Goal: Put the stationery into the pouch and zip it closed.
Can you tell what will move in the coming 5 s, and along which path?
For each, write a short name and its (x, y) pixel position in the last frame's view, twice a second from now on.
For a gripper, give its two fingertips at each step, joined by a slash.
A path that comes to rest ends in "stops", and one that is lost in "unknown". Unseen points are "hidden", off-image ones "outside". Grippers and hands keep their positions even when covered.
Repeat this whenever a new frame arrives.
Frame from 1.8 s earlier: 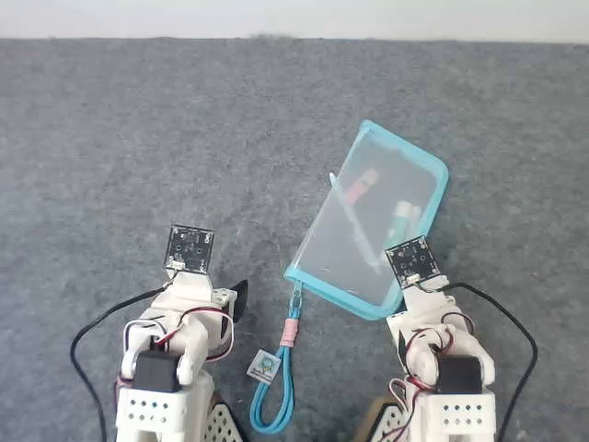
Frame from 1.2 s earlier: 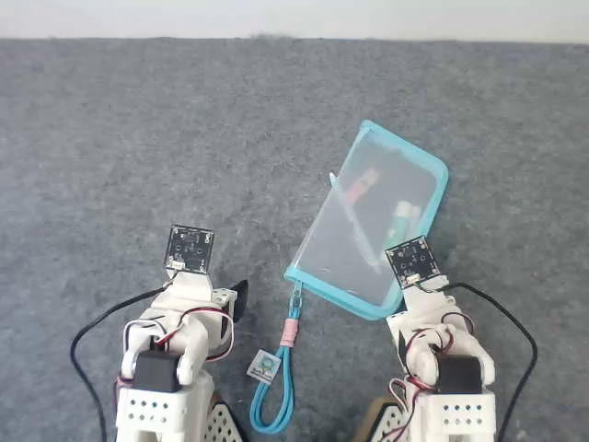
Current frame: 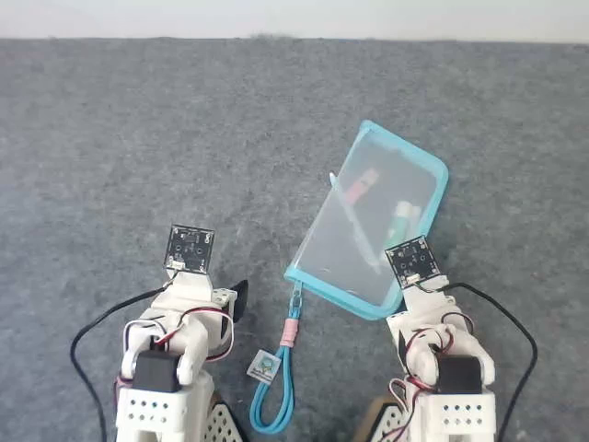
translucent zip pouch with blue trim: (367, 220) (367, 220) (367, 220) (367, 219) (366, 218) (365, 217) (365, 217) (365, 217) (364, 210) (362, 203) (364, 203)
left gripper: (191, 274)/(246, 280) (191, 274)/(246, 280) (191, 274)/(246, 280) (184, 274)/(238, 278) (177, 274)/(230, 276) (169, 274)/(222, 274) stops
right gripper: (405, 279)/(398, 282) (405, 279)/(398, 282) (405, 279)/(398, 282) (392, 275)/(385, 278) (379, 270)/(372, 275) (366, 266)/(360, 272) (338, 278)/(332, 285) (344, 271)/(338, 278) (364, 234)/(358, 240) (359, 205)/(353, 211) (320, 226)/(313, 235)

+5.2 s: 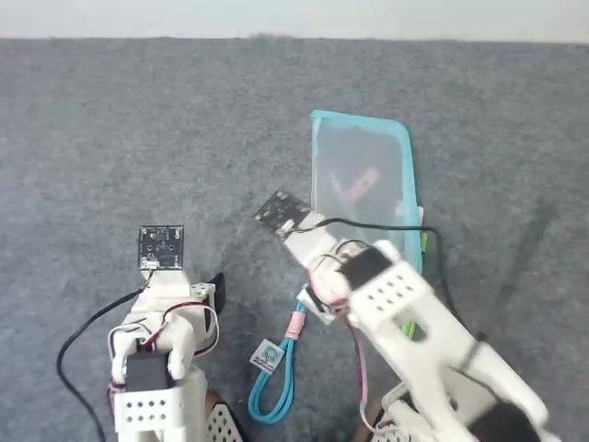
translucent zip pouch with blue trim: (364, 203) (370, 189) (380, 164) (387, 147) (387, 148) (386, 148) (384, 148) (375, 149) (360, 161) (358, 166) (360, 174)
green and white glue stick: (398, 231) (402, 222) hidden (414, 192) stops
pink eraser: (361, 187) (371, 181) hidden (383, 172) (383, 172) (383, 172) (383, 172) hidden hidden hidden hidden
light blue pen: (355, 223) (363, 219) hidden hidden hidden hidden (368, 216) hidden (368, 216) hidden hidden
left gripper: (169, 274)/(222, 273) (169, 274)/(222, 273) (169, 274)/(222, 273) (169, 274)/(222, 273) (169, 274)/(222, 273) (169, 273)/(222, 272) (168, 272)/(220, 270) (141, 256)/(187, 250) (139, 241)/(188, 244) (183, 226)/(244, 237) (228, 219)/(300, 236)
right gripper: (310, 241)/(303, 251) (321, 239)/(313, 248) (344, 210)/(332, 217) (354, 197)/(334, 201) (351, 212)/(327, 214) (354, 219)/(331, 220) (343, 221)/(331, 222) (332, 210)/(326, 213) (319, 200)/(314, 205) (328, 206)/(322, 211) (330, 220)/(324, 225)

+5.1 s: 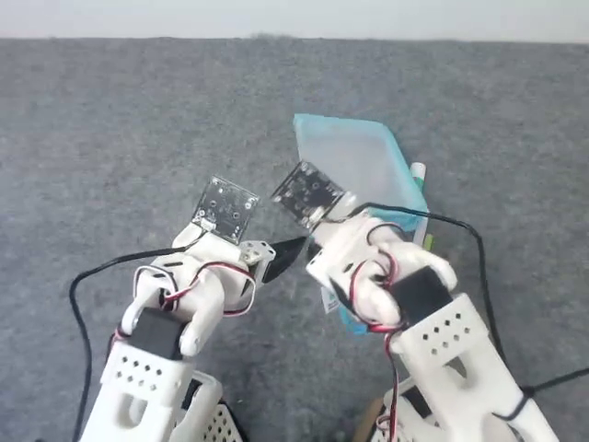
translucent zip pouch with blue trim: (360, 175) (353, 184) (352, 186) (358, 189) (363, 193) (364, 197) (353, 203) stops
left gripper: (234, 219)/(307, 237) (237, 218)/(308, 236) (237, 219)/(307, 238) (237, 220)/(308, 241) (236, 220)/(309, 243) (232, 219)/(308, 242) (220, 216)/(303, 233) (229, 212)/(301, 234) (189, 202)/(259, 221) (109, 196)/(186, 182) (109, 196)/(186, 182)
right gripper: (329, 222)/(324, 227) (318, 236)/(313, 242) (321, 238)/(316, 244) (336, 237)/(330, 243) (350, 236)/(345, 242) (353, 237)/(348, 242) (328, 240)/(322, 247) (327, 253)/(315, 270) (311, 254)/(301, 272) (299, 261)/(284, 281) (308, 270)/(295, 288)

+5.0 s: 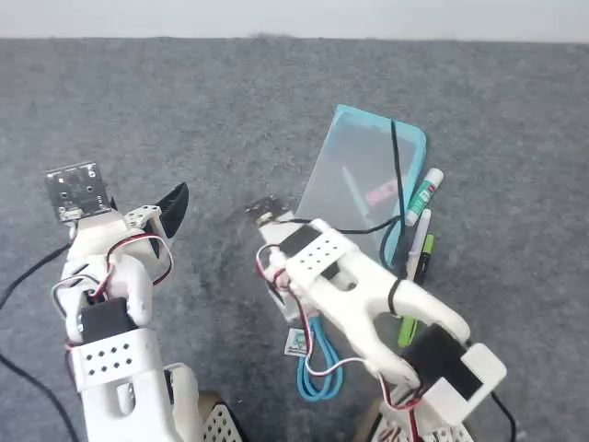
translucent zip pouch with blue trim: (353, 203) (353, 203) (354, 200) (355, 198) (360, 193) (361, 198) (355, 202) (352, 210) (303, 197) (230, 169) (240, 174)
left gripper: (109, 196)/(186, 182) (109, 196)/(186, 182) (128, 195)/(204, 186) (147, 194)/(223, 190) (175, 195)/(255, 206) (211, 207)/(295, 239) (225, 211)/(303, 241) (236, 211)/(285, 229) (212, 206)/(224, 211) (173, 194)/(181, 196) (180, 193)/(187, 194)
right gripper: (308, 270)/(294, 288) (307, 273)/(296, 285) (312, 264)/(303, 274) (317, 255)/(311, 262) (341, 242)/(335, 248) (343, 242)/(337, 247) (334, 248)/(329, 253) (329, 255)/(322, 262) (351, 252)/(341, 264) (363, 234)/(350, 249) (331, 221)/(317, 234)

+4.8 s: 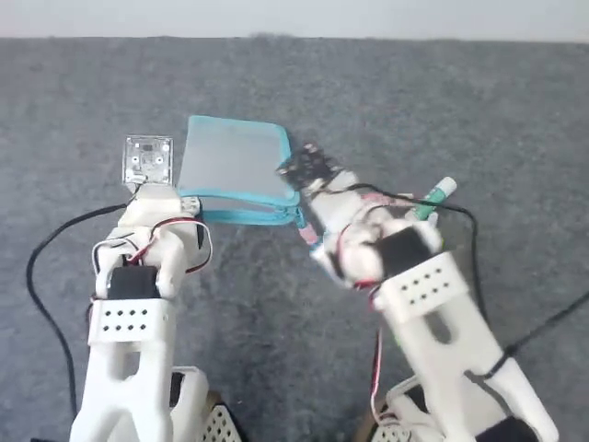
translucent zip pouch with blue trim: (239, 172) (242, 177) (245, 182) (234, 169) (251, 169) (276, 172) (288, 183) (305, 182) (313, 194) (313, 242) (310, 283)
left gripper: (179, 193)/(187, 195) (181, 191)/(188, 193) (182, 189)/(189, 191) (158, 164)/(167, 171) (171, 158)/(180, 169) (195, 158)/(203, 171) (207, 152)/(215, 170) (232, 167)/(241, 192) (231, 191)/(237, 208) (214, 215)/(246, 235) (196, 230)/(253, 250)
right gripper: (332, 223)/(318, 238) (328, 218)/(316, 229) (324, 213)/(315, 220) (340, 178)/(332, 184) (360, 162)/(353, 167) (381, 154)/(372, 157) (383, 152)/(375, 155) (381, 139)/(373, 142) (395, 139)/(387, 142) (372, 154)/(365, 158) (350, 169)/(343, 174)

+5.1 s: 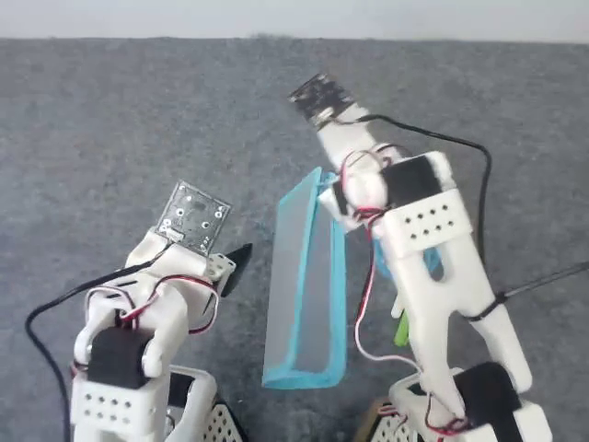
translucent zip pouch with blue trim: (306, 285) (278, 297) (276, 294) (276, 294) (277, 294) (278, 294) (284, 297) (286, 297) (290, 302) (292, 306) (290, 314)
left gripper: (193, 226)/(252, 244) (199, 222)/(264, 241) (201, 222)/(267, 241) (215, 227)/(271, 249) (224, 231)/(260, 248) (230, 235)/(247, 244) (235, 241)/(272, 264) (246, 251)/(287, 281) (256, 257)/(287, 283) (258, 259)/(271, 274) (237, 249)/(285, 274)
right gripper: (346, 172)/(339, 177) (324, 180)/(317, 185) (333, 165)/(327, 171) (335, 160)/(329, 165) (335, 159)/(329, 165) (335, 159)/(329, 165) (352, 177)/(345, 183) (364, 195)/(357, 201) (374, 213)/(366, 218) (375, 216)/(368, 222) (381, 234)/(361, 246)

